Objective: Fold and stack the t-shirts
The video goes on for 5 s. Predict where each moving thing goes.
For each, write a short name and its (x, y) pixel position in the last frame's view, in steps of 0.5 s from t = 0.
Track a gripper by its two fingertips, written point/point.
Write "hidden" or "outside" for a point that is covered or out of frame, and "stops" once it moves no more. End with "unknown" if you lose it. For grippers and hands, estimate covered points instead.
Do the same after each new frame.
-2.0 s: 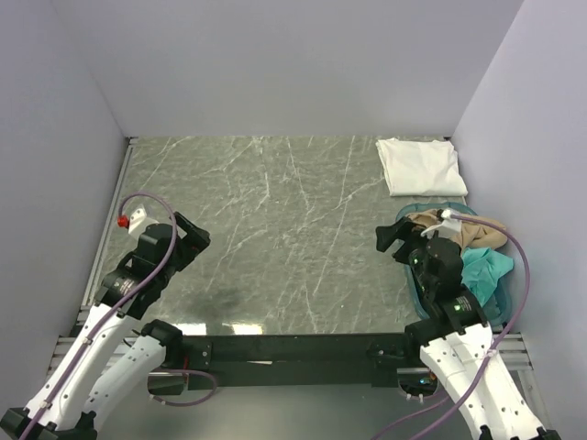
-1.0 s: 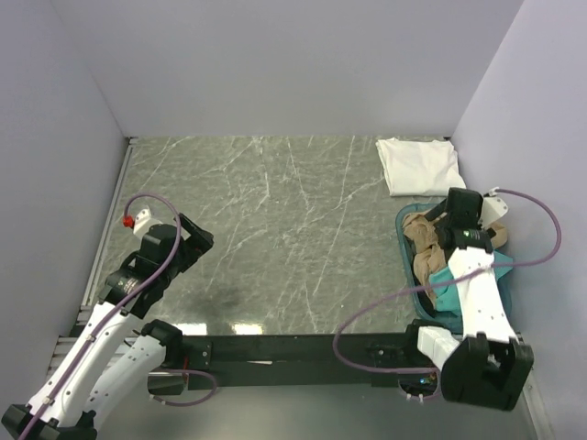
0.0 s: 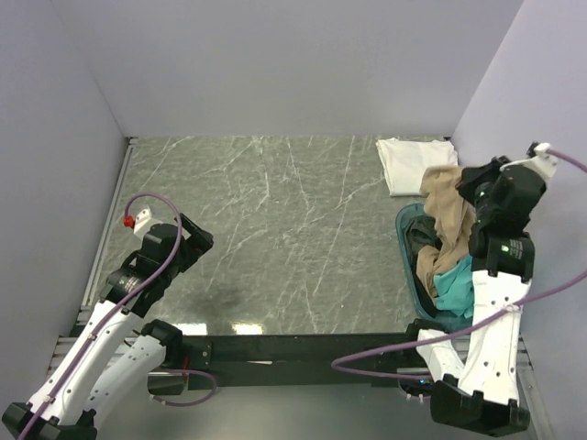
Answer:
tan t-shirt: (449, 225) (394, 221) (334, 215) (262, 201) (275, 229) (275, 229) (275, 229) (275, 229) (272, 231) (264, 234) (263, 234)
robot's left gripper: (185, 256)/(210, 235) (184, 256)/(209, 235) (183, 255)/(207, 234) (181, 257)/(206, 235) (184, 259)/(209, 238) (177, 254)/(197, 230) (181, 238)/(195, 223) (192, 228)/(192, 228) (176, 222)/(176, 222) (163, 215)/(163, 215) (165, 220)/(165, 220)
robot's right gripper: (467, 169)/(467, 169) (418, 109)/(418, 109) (305, 128)/(305, 128) (285, 125)/(285, 125) (344, 222)/(369, 230) (350, 232)/(376, 238) (354, 243)/(379, 250) (355, 248)/(379, 256) (357, 257)/(381, 265) (354, 253)/(377, 261) (349, 247)/(364, 252)

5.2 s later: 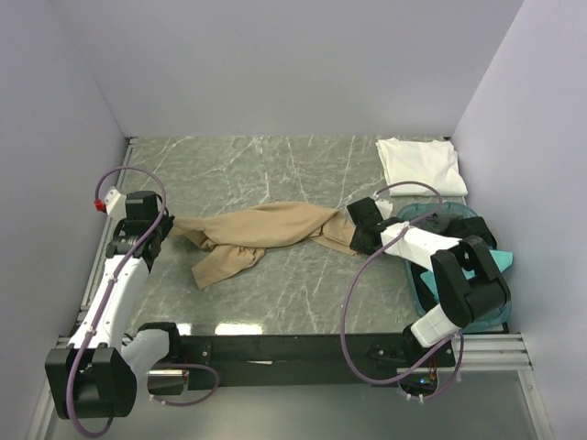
tan t-shirt: (263, 235) (257, 230) (246, 209) (230, 221) (237, 260) (252, 280) (252, 280) (252, 280) (252, 280) (251, 276) (249, 266)
robot's left gripper: (164, 220)/(164, 220) (157, 199)/(157, 199) (101, 152)/(101, 152) (11, 153)/(11, 153) (111, 161)/(111, 161) (182, 223)/(182, 223) (179, 214)/(179, 214) (177, 216)/(177, 216) (177, 217)/(177, 217) (174, 217)/(174, 217) (154, 176)/(154, 176)
robot's right gripper: (359, 248)/(359, 248) (369, 220)/(369, 220) (421, 165)/(421, 165) (478, 166)/(478, 166) (412, 191)/(412, 191) (358, 215)/(382, 221) (311, 274)/(336, 268) (308, 297)/(328, 292) (314, 286)/(322, 285) (319, 279)/(319, 279) (340, 208)/(340, 208)

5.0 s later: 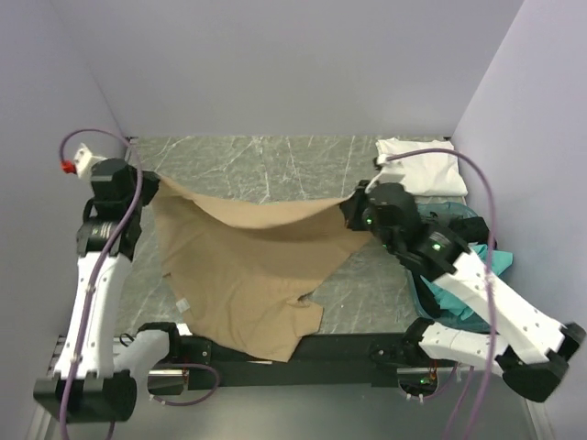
tan t-shirt: (249, 267) (241, 227) (228, 231) (254, 227) (258, 232) stops
robot's left gripper: (152, 173)/(152, 173) (93, 141)/(93, 141) outside (119, 77)/(119, 77) (189, 178)/(211, 162) (174, 189)/(198, 170) (208, 221)/(231, 204) (253, 236)/(279, 227) (250, 252)/(275, 243) (245, 258)/(271, 249) (277, 242)/(303, 238)
robot's right gripper: (342, 204)/(342, 204) (396, 181)/(396, 181) (419, 206)/(419, 206) (384, 165)/(384, 165) (342, 196)/(365, 203) (332, 185)/(357, 189) (306, 197)/(330, 197) (300, 192)/(323, 195) (312, 164)/(334, 170) (332, 133)/(354, 140) (318, 183)/(338, 178)

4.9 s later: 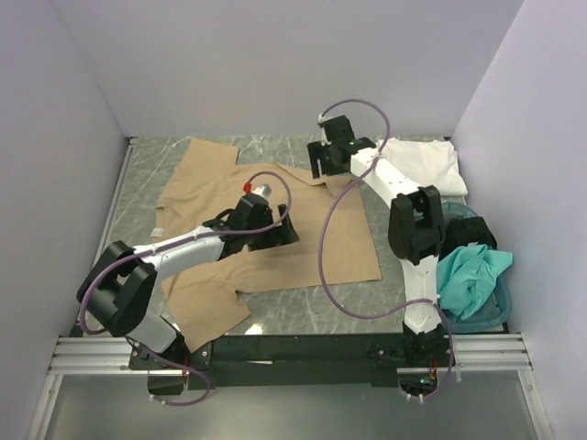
robot's left gripper: (271, 243)/(298, 238) (290, 256)/(317, 254) (288, 261)/(314, 260) (287, 267)/(313, 266) (287, 271)/(313, 270) (285, 271)/(313, 272) (249, 231)/(279, 225) (184, 211)/(208, 192) (181, 206)/(204, 189) (184, 199)/(207, 184) (190, 182)/(213, 168)
robot's right gripper: (316, 175)/(337, 171) (327, 195)/(342, 187) (333, 186)/(335, 185) (340, 178)/(342, 177) (343, 168)/(348, 165) (347, 156)/(367, 145) (332, 184)/(360, 184) (325, 209)/(351, 210) (328, 206)/(352, 208) (330, 199)/(354, 201) (333, 187)/(356, 191)

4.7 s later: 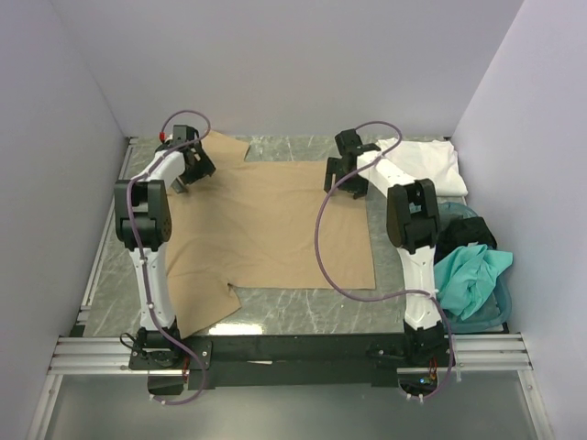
robot's left gripper: (187, 190)/(209, 176) (190, 184)/(212, 170) (186, 232)/(208, 209) (199, 305)/(220, 278) (198, 326)/(215, 297) (193, 317)/(201, 300) (193, 305)/(193, 305) (196, 301)/(196, 301) (196, 297)/(196, 297) (194, 292)/(194, 292) (192, 273)/(192, 273)
robot's right gripper: (330, 194)/(354, 198) (335, 179)/(360, 183) (345, 206)/(372, 212) (341, 218)/(368, 224) (340, 221)/(367, 226) (339, 223)/(365, 227) (340, 228)/(367, 233) (350, 274)/(377, 279) (361, 283)/(373, 287) (365, 283)/(365, 283) (363, 274)/(363, 274)

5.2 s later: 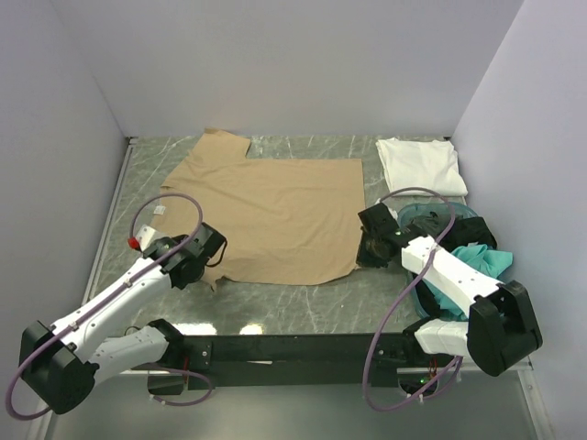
tan t-shirt: (254, 215) (257, 204) (258, 199) (259, 197) (259, 197) (259, 197) (259, 199) (260, 211) (262, 221) stops
robot's left gripper: (190, 261)/(190, 261) (187, 233)/(187, 233) (186, 210)/(186, 210) (193, 197)/(193, 197) (188, 185)/(208, 166) (183, 216)/(205, 195) (181, 234)/(200, 213) (178, 259)/(196, 235) (177, 266)/(194, 240) (197, 263)/(216, 240) (199, 240)/(218, 217)
robot's right gripper: (360, 263)/(360, 263) (365, 242)/(365, 242) (365, 225)/(365, 225) (364, 214)/(364, 214) (362, 198)/(380, 205) (334, 215)/(357, 219) (330, 229)/(353, 232) (340, 249)/(362, 255) (346, 264)/(370, 269) (348, 259)/(372, 265) (353, 254)/(377, 260)

